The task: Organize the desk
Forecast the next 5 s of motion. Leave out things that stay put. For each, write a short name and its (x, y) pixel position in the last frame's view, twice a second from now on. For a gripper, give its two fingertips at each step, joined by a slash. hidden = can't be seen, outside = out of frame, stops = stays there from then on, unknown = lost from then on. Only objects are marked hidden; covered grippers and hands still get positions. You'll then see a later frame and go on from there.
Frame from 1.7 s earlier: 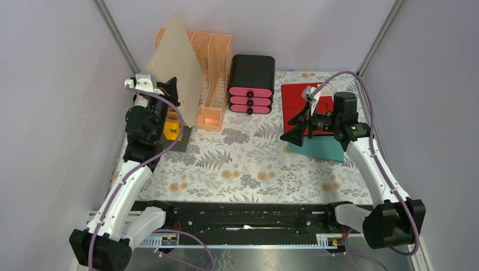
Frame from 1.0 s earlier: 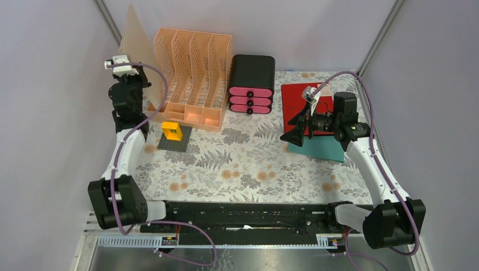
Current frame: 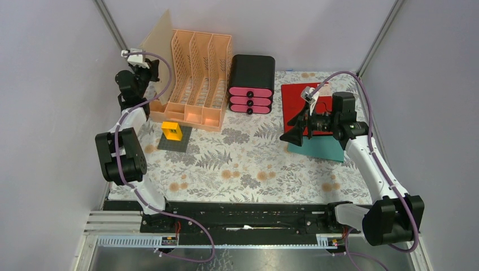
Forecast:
robot's left gripper: (156, 59)/(157, 59) (157, 56)/(158, 56) (158, 63)/(164, 64) (139, 56)/(160, 57) (140, 76)/(155, 67) (167, 101)/(178, 92) (208, 122)/(218, 120) (231, 145)/(243, 147) (255, 153)/(268, 155) (270, 151)/(283, 151) (275, 142)/(290, 141)
robot's right gripper: (280, 137)/(287, 124) (280, 137)/(287, 124) (280, 137)/(287, 124) (280, 137)/(287, 124) (282, 135)/(290, 122) (293, 129)/(304, 118) (304, 125)/(318, 118) (313, 121)/(328, 120) (323, 110)/(338, 112) (324, 99)/(336, 103) (321, 97)/(332, 101)

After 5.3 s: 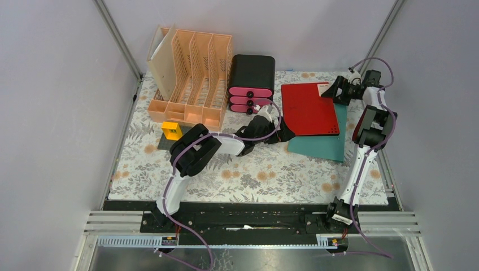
red binder: (309, 109) (305, 110) (301, 115) (300, 118) (299, 122) (295, 124) (295, 120) (295, 118) (289, 120) (281, 111) (275, 115)
robot's left gripper: (280, 137)/(294, 135) (280, 136)/(294, 133) (273, 139)/(288, 138) (265, 145)/(281, 151) (283, 141)/(300, 153) (304, 143)/(322, 156) (295, 134)/(312, 146) (295, 132)/(298, 135) (283, 135)/(286, 137) (265, 136)/(269, 138) (248, 140)/(251, 142)
robot's right gripper: (321, 96)/(330, 101) (323, 100)/(326, 102) (323, 105)/(324, 107) (323, 108)/(324, 110) (325, 111)/(326, 113) (322, 116)/(323, 118) (321, 115)/(322, 117) (319, 114)/(320, 115) (313, 114)/(318, 119) (311, 125)/(318, 118) (311, 129)/(320, 115)

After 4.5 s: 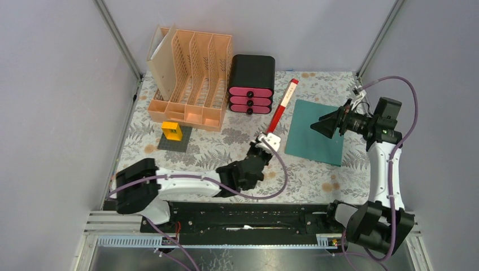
red binder: (281, 111) (274, 115) (267, 120) (263, 123) (265, 121) (268, 118) (269, 121) (263, 132) (261, 135) (260, 138) (249, 133)
robot's left gripper: (264, 136)/(268, 138) (247, 141)/(250, 143) (238, 144)/(240, 146) (238, 141)/(238, 142) (238, 141)/(239, 142) (241, 135)/(241, 136) (242, 133)/(243, 136) (239, 116)/(238, 124) (243, 124)/(242, 127) (241, 126)/(241, 128) (230, 124)/(231, 125)
robot's right gripper: (311, 125)/(319, 118) (311, 129)/(320, 114) (305, 133)/(311, 120) (299, 134)/(302, 125) (293, 137)/(294, 128) (290, 138)/(288, 131) (289, 135)/(289, 135) (284, 143)/(284, 143) (285, 147)/(285, 147) (286, 150)/(283, 143) (288, 150)/(286, 136)

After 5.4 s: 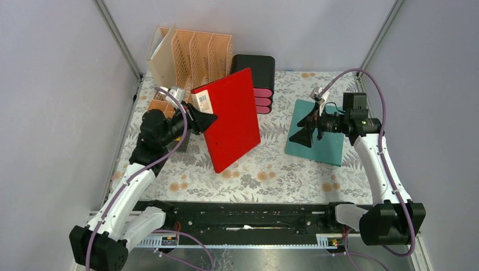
red binder: (228, 120) (209, 93) (193, 84) (173, 74) (167, 66) (171, 60) (172, 54) (172, 55) (175, 60) (177, 64) (178, 66)
robot's left gripper: (214, 114)/(217, 115) (197, 92)/(201, 93) (183, 83)/(188, 84) (165, 74)/(170, 73) (160, 66)/(165, 66) (165, 60)/(170, 61) (165, 55)/(169, 55) (165, 58)/(168, 59) (169, 63)/(172, 63) (170, 65)/(173, 66) (158, 59)/(173, 60)

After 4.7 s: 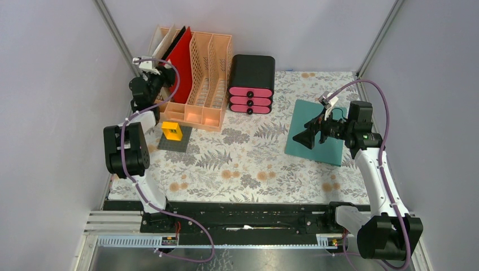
robot's left gripper: (167, 66)/(175, 67) (147, 56)/(166, 54) (155, 79)/(168, 71) (179, 106)/(188, 99) (217, 130)/(225, 130) (249, 152)/(259, 153) (270, 153)/(283, 154) (277, 151)/(291, 153) (284, 145)/(298, 146) (286, 143)/(296, 143) (285, 142)/(294, 142)
robot's right gripper: (293, 137)/(304, 125) (293, 137)/(304, 125) (295, 136)/(306, 124) (297, 135)/(309, 124) (303, 132)/(316, 124) (319, 124)/(335, 125) (328, 130)/(345, 136) (334, 139)/(348, 149) (332, 137)/(343, 147) (332, 137)/(341, 145) (331, 129)/(339, 135)

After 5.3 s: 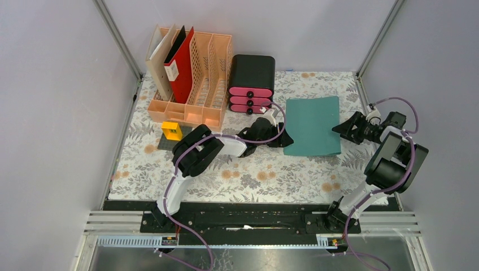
teal folder: (312, 127) (313, 129) (313, 130) (312, 130) (304, 127) (301, 127) (301, 127) (302, 127) (302, 126) stops
robot's left gripper: (285, 142)/(294, 142) (285, 142)/(293, 142) (286, 143)/(292, 143) (286, 143)/(292, 143) (292, 150)/(296, 150) (289, 153)/(295, 153) (275, 143)/(289, 145) (273, 141)/(285, 141) (277, 141)/(283, 141) stops
robot's right gripper: (332, 129)/(339, 135) (333, 137)/(339, 142) (329, 134)/(340, 144) (330, 135)/(338, 142) (316, 135)/(318, 138) (317, 132)/(326, 140) (320, 127)/(332, 133) (316, 128)/(326, 133) (318, 129)/(326, 133) (320, 125)/(324, 127) (314, 137)/(316, 138)

